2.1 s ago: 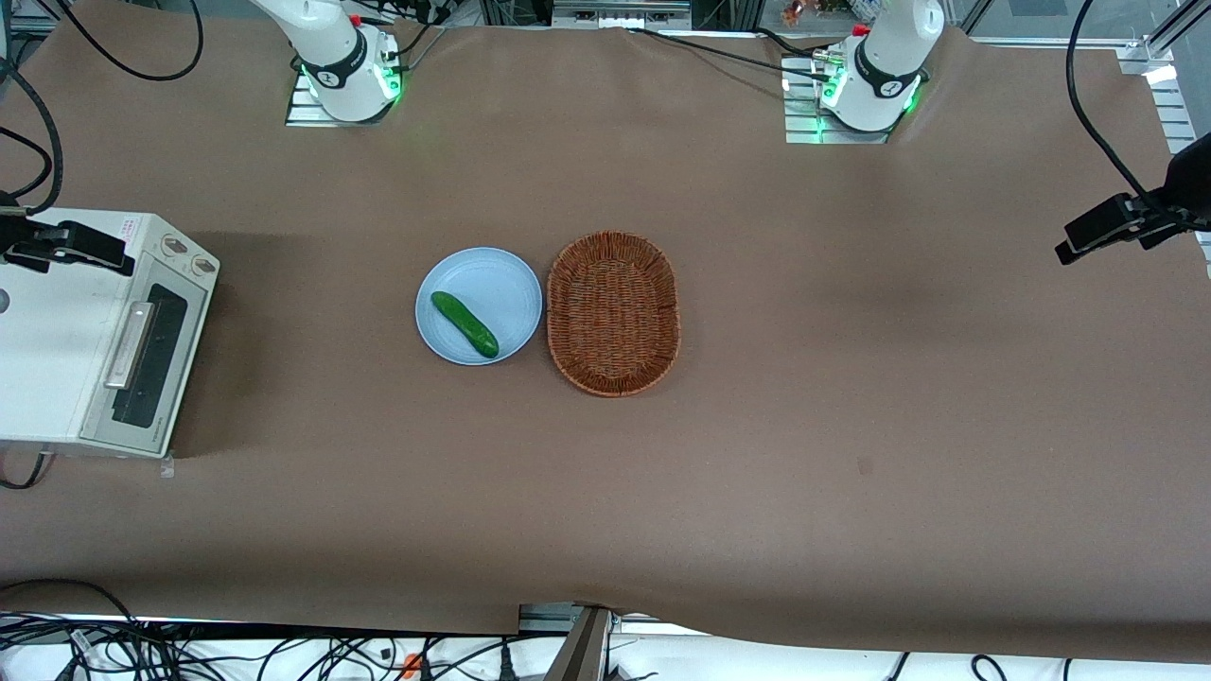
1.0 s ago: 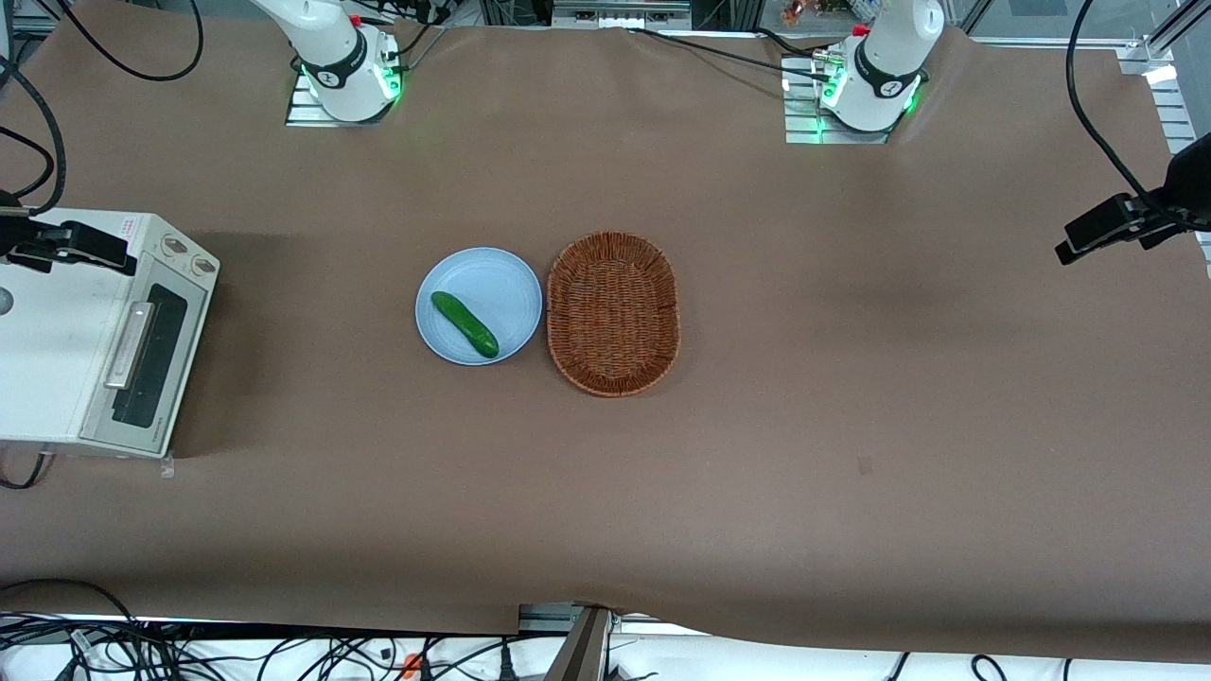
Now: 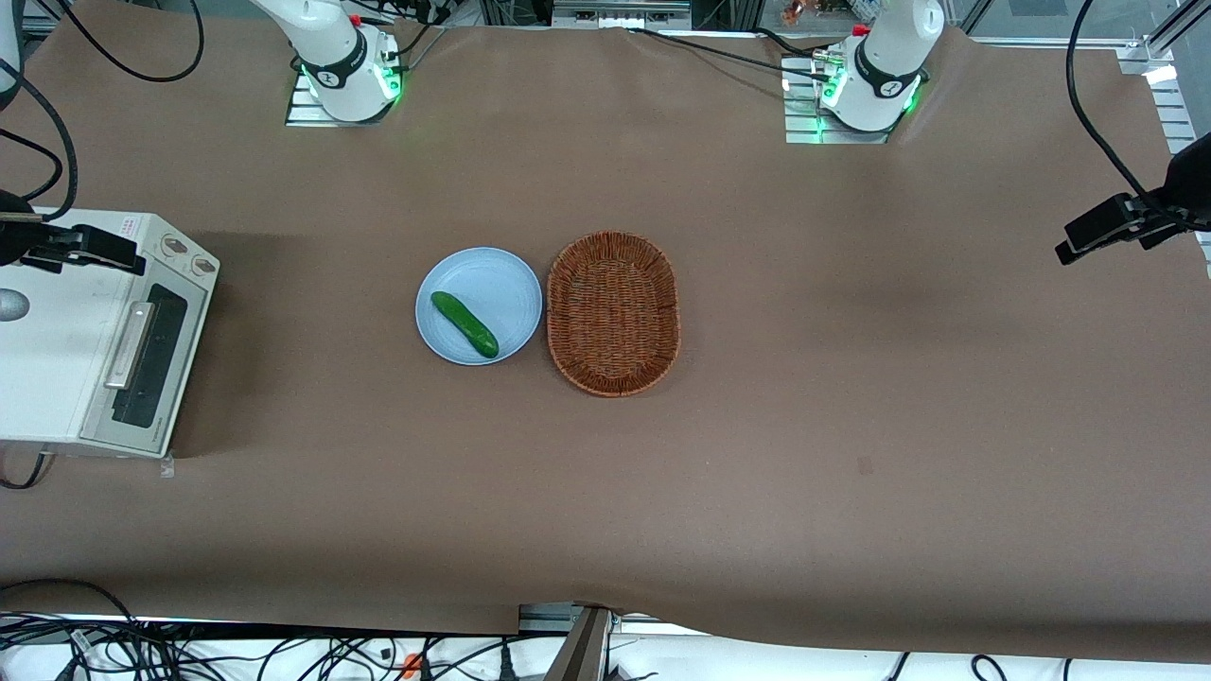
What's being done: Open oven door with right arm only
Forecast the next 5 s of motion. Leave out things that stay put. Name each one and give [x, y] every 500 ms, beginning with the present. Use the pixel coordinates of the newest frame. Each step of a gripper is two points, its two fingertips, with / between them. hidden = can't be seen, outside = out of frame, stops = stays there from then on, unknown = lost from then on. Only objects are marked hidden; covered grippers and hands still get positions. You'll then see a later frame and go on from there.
gripper: [65, 266]/[140, 268] [119, 264]/[187, 264] [156, 276]/[218, 277] [181, 295]/[205, 293] [172, 313]/[173, 313] [150, 325]/[151, 325] [140, 329]/[140, 329] [134, 332]/[134, 332] stops

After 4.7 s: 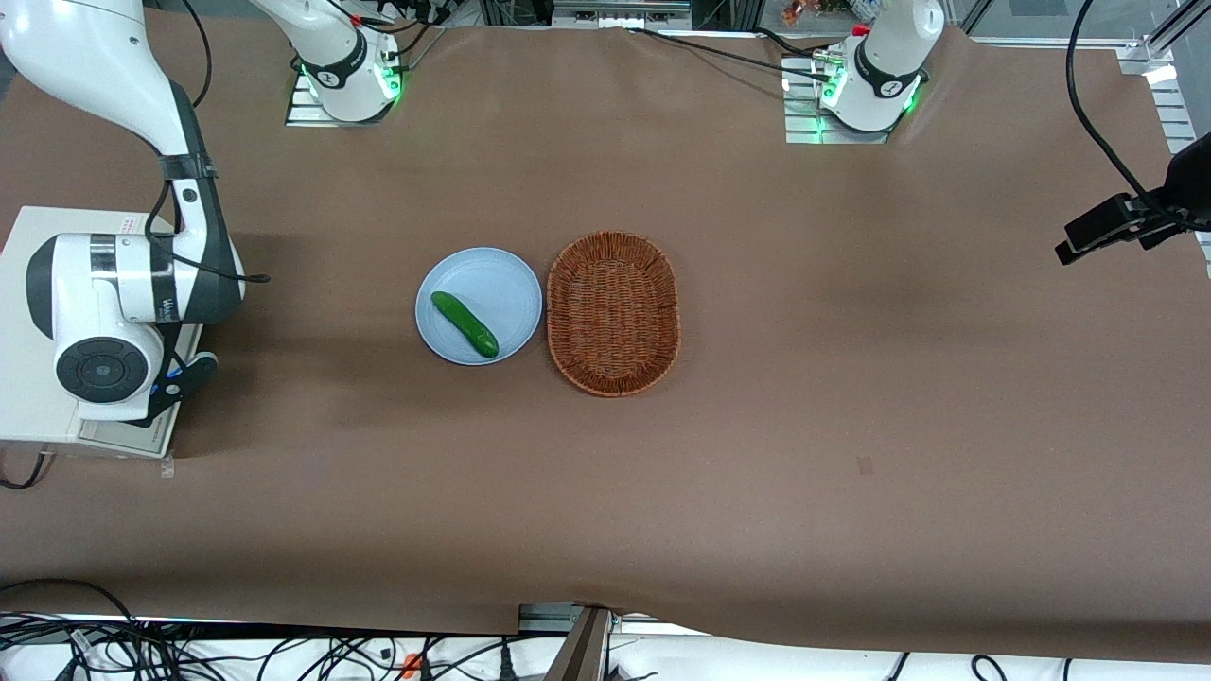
toaster oven door: [146, 354] [146, 354] [154, 354] [166, 354] [183, 356] [208, 360] [223, 367] [227, 372] stops
gripper: [132, 333]/[133, 332] [131, 332]/[132, 332] [154, 335]/[155, 335] [179, 340]/[180, 339] [225, 350]/[225, 350] [264, 361]/[264, 361] [279, 365]/[279, 365] [295, 364]/[296, 364] [295, 374]/[299, 373] [255, 369]/[293, 353] [200, 345]/[255, 323]

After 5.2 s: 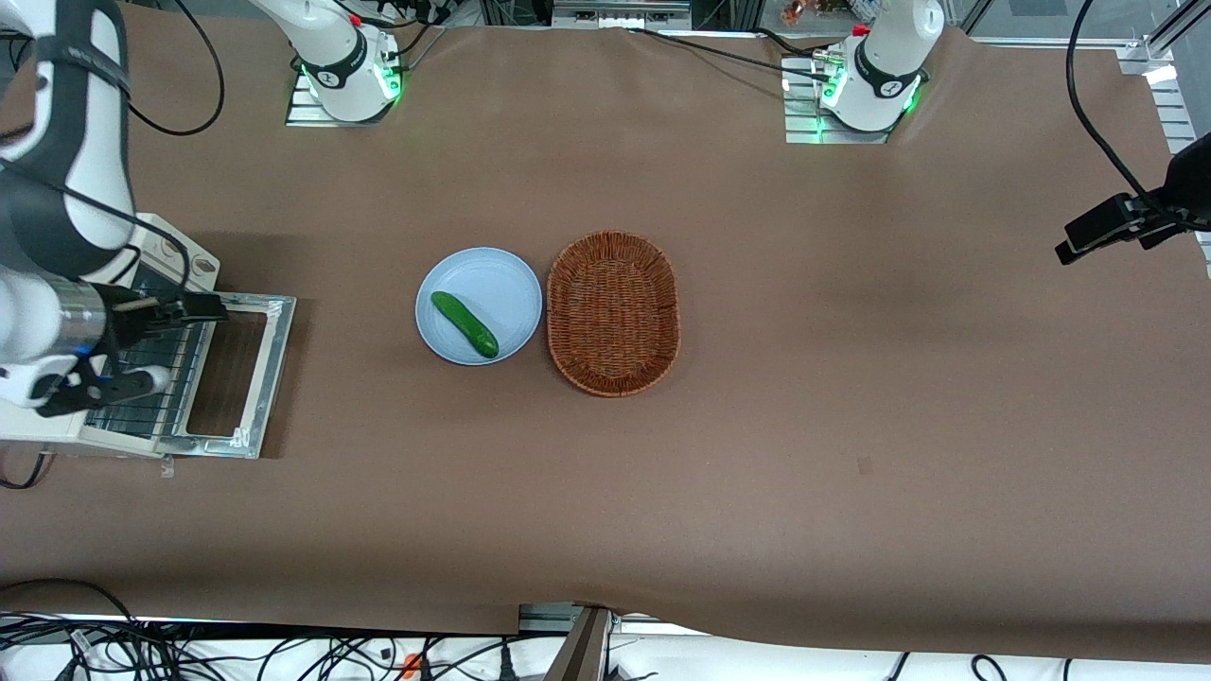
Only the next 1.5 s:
gripper: [160, 330]/[223, 314] [67, 291]/[139, 285] [44, 276]/[119, 277] [41, 274]/[117, 275]

